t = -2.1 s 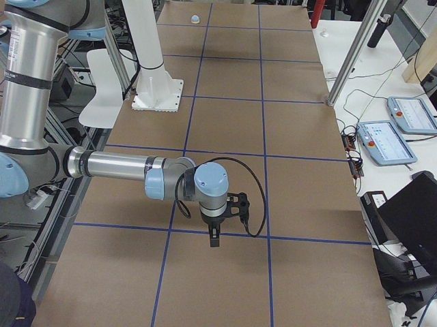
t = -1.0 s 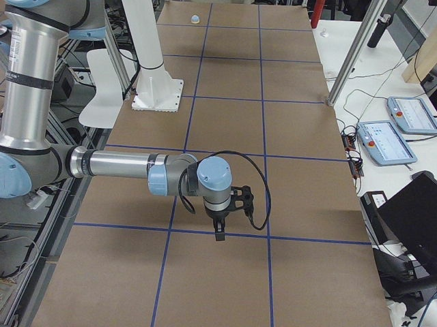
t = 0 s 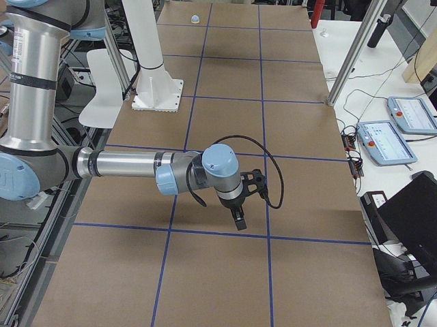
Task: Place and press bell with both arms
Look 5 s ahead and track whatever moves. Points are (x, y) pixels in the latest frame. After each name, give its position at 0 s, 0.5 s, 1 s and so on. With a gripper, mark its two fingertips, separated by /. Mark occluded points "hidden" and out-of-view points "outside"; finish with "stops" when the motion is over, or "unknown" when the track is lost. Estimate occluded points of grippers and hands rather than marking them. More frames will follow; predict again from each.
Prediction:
robot's left gripper: outside outside outside outside/(240, 4) (230, 3)/(227, 9) (214, 7)/(210, 13) (202, 5)/(199, 11) (200, 7)/(197, 12) (199, 12)/(196, 18) (197, 16)/(194, 22) (196, 16)/(193, 22)
robot's right gripper: (235, 202)/(242, 225) (236, 201)/(243, 224) (235, 200)/(243, 223) (233, 201)/(241, 224) (232, 202)/(239, 225) (228, 205)/(235, 227) (224, 206)/(231, 229) stops

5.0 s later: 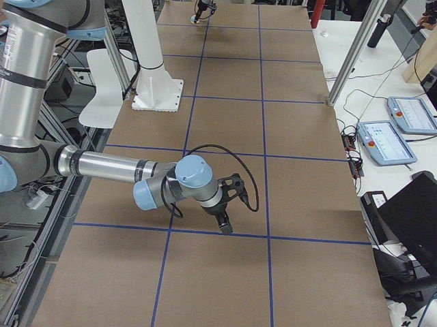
small blue and white bell: (195, 19) (195, 19) (195, 19) (195, 19) (195, 19) (195, 19) (197, 21) (200, 24) (204, 27) (214, 39) (228, 55)
robot's left gripper: (196, 16)/(193, 22) (196, 15)/(192, 21) (196, 16)/(192, 22) (196, 16)/(192, 22) (195, 16)/(192, 22) (195, 17)/(192, 22) (194, 17)/(191, 22) (191, 14)/(188, 18) (200, 23)/(197, 27) (216, 35)/(214, 39) (229, 44)/(228, 49)

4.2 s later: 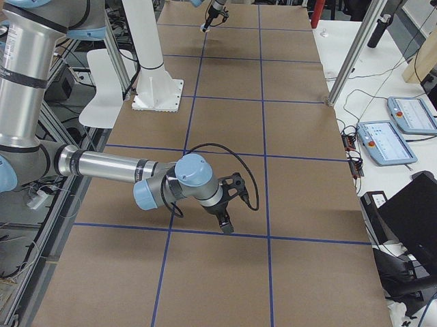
small blue and white bell: (205, 28) (219, 44) (232, 61) (246, 77) (247, 89) (247, 95) stops
robot's left gripper: (205, 28)/(203, 31) (220, 37)/(218, 42) (233, 50)/(232, 56) (245, 75)/(246, 81) (247, 89)/(248, 96) (246, 95)/(246, 102) (246, 93)/(247, 103) (258, 82)/(259, 91) (263, 57)/(262, 64) (258, 33)/(255, 39) (252, 10)/(250, 17)
robot's right gripper: (223, 206)/(231, 228) (223, 207)/(230, 229) (222, 207)/(230, 230) (222, 208)/(229, 231) (222, 209)/(229, 232) (222, 209)/(229, 232) (223, 209)/(230, 232) (225, 206)/(231, 230) (236, 185)/(240, 208) (254, 158)/(257, 178) (264, 125)/(268, 142)

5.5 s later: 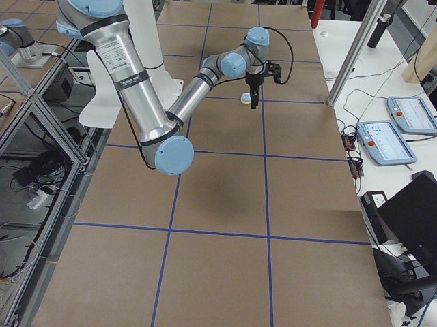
robot's right gripper: (252, 94)/(253, 108) (239, 83)/(239, 95) (240, 80)/(239, 90) (245, 86)/(244, 90) (248, 90)/(248, 90) (249, 93)/(249, 93) (249, 95)/(249, 95) (249, 95)/(249, 95) (251, 89)/(251, 89) (260, 91)/(260, 96) (270, 111)/(273, 124)

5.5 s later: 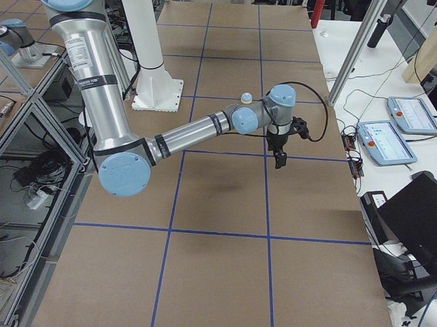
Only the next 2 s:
robot's right gripper: (270, 152)/(277, 168) (250, 197)/(257, 219) (224, 223)/(227, 247) (222, 224)/(224, 249) (221, 225)/(223, 249)

